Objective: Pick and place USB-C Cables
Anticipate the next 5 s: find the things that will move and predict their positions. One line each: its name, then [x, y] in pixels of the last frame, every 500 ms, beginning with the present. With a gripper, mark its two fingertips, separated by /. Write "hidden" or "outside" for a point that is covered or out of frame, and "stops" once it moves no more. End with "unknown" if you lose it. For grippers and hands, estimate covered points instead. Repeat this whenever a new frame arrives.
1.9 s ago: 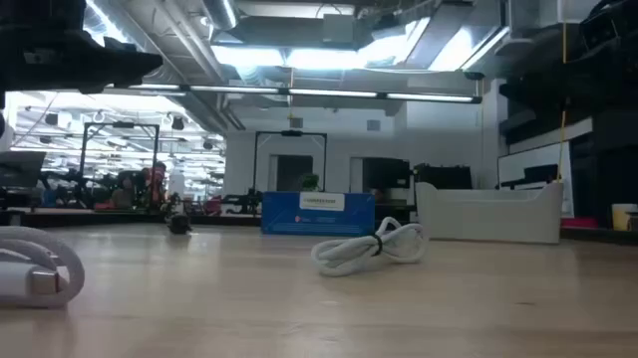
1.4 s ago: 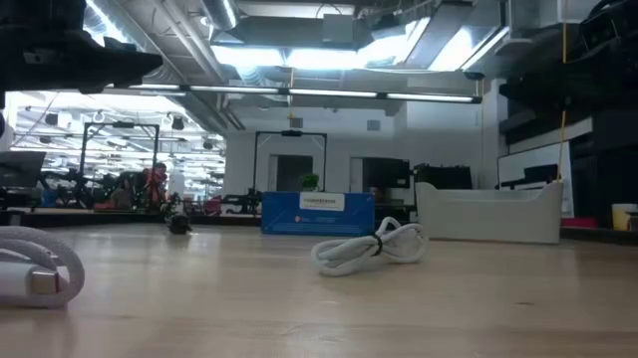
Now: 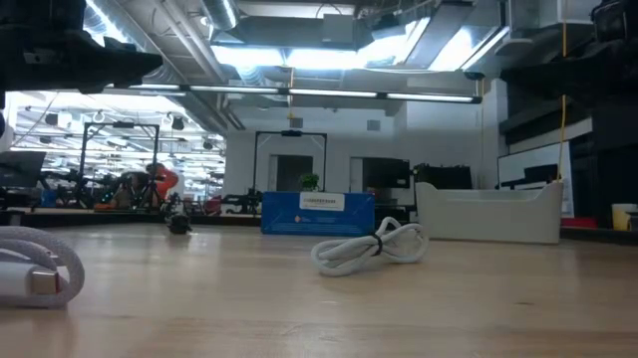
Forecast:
thick black cable bundle: hidden hidden hidden hidden hidden hidden hidden hidden hidden [48, 174] [200, 201]
robot's left gripper: [161, 61]/[154, 60] [154, 31]/[147, 29] [156, 30]/[148, 24] [162, 44]/[154, 38] [165, 44]/[158, 39] [178, 52]/[173, 43] [178, 89]/[178, 81] [10, 115]/[9, 107] outside outside [170, 212]/[170, 212]
robot's right gripper: [527, 76]/[505, 79] [557, 36]/[517, 61] outside/[522, 43] [543, 8]/[511, 51] outside outside outside outside outside stops

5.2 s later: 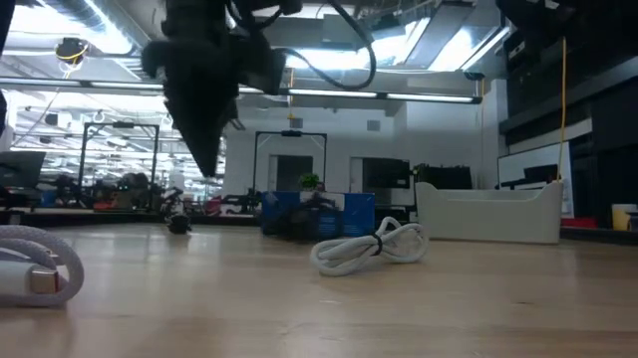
light braided USB-C cable: [32, 266] [32, 266] [32, 266] [32, 266] [32, 266] [28, 245] [194, 170] [374, 122] [426, 131] hidden hidden
thick black cable bundle: [302, 219] [291, 223] stops
robot's left gripper: [209, 176]/[209, 176] [97, 124]/[97, 124] [5, 152]/[5, 152] outside outside outside [215, 142]/[216, 141] [383, 105]/[383, 104] [467, 120]/[467, 119] [483, 141]/[492, 141] [432, 168]/[441, 172]
robot's right gripper: outside/[502, 1] outside/[502, 4] [522, 2]/[503, 21] [524, 31]/[505, 48] [525, 39]/[506, 55] [525, 40]/[506, 56] [525, 31]/[506, 47] outside outside outside outside

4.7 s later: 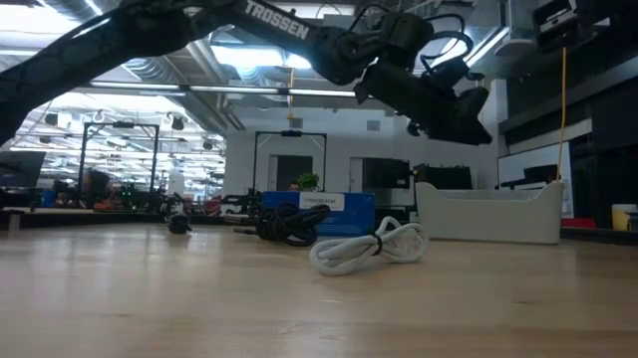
robot's left gripper: [481, 142]/[490, 141] [417, 175]/[426, 180] [418, 158]/[427, 165] [397, 180]/[406, 185] [407, 183]/[416, 186] [421, 179]/[431, 183] [375, 92]/[381, 92] [285, 75]/[283, 78] [182, 132]/[176, 137] [186, 150]/[188, 151] [187, 180]/[199, 182]
robot's right gripper: outside outside outside outside outside outside outside outside/[538, 5] [576, 2]/[551, 30] stops

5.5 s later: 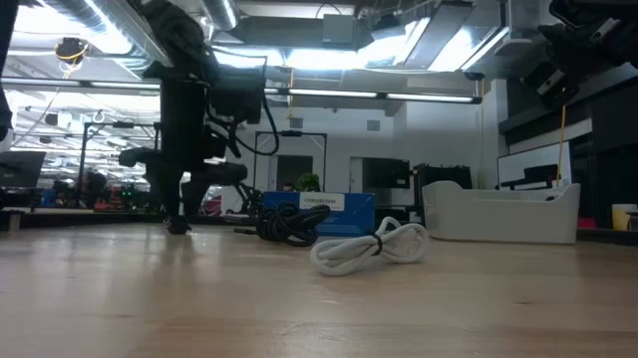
slim black cable bundle: [178, 224] [178, 224] [178, 225] [177, 225] [177, 225] [177, 225] [177, 225] [177, 225] [177, 225] [177, 225] [248, 162]
robot's left gripper: [177, 219]/[190, 222] [175, 226]/[183, 230] [220, 183]/[221, 183] [200, 134]/[200, 134] [165, 156]/[169, 159] [153, 171]/[166, 180] [154, 179]/[169, 187] [163, 185]/[179, 191] [164, 192]/[181, 197] [168, 224]/[185, 226] [186, 222]/[188, 223]

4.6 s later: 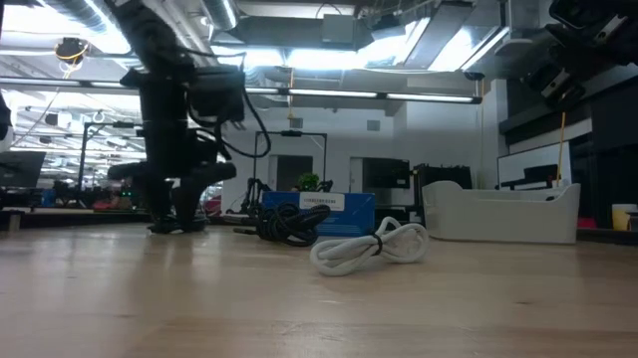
slim black cable bundle: [177, 225] [266, 147] [361, 83] [461, 107] [489, 136] hidden hidden hidden hidden hidden hidden
robot's left gripper: [168, 232]/[185, 234] [205, 205]/[207, 206] [355, 71]/[357, 70] [454, 127]/[456, 127] [482, 147]/[488, 145] [474, 127]/[482, 125] [417, 93]/[422, 86] [267, 98]/[259, 89] [272, 21]/[260, 13] [220, 80]/[211, 75] [219, 100]/[211, 95]
robot's right gripper: [583, 1]/[557, 30] [582, 1]/[557, 30] outside outside outside outside outside outside outside outside outside

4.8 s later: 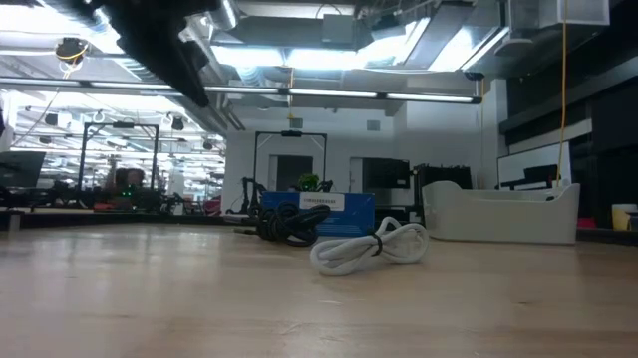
robot's left gripper: [208, 104]/[200, 98] [221, 98]/[215, 93] [202, 103]/[197, 97] [197, 128]/[189, 125] [206, 166]/[202, 164] [210, 168]/[209, 167] [219, 130]/[218, 127] [211, 66]/[209, 59] [198, 82]/[196, 76] [174, 107]/[170, 102] [173, 96]/[168, 90]

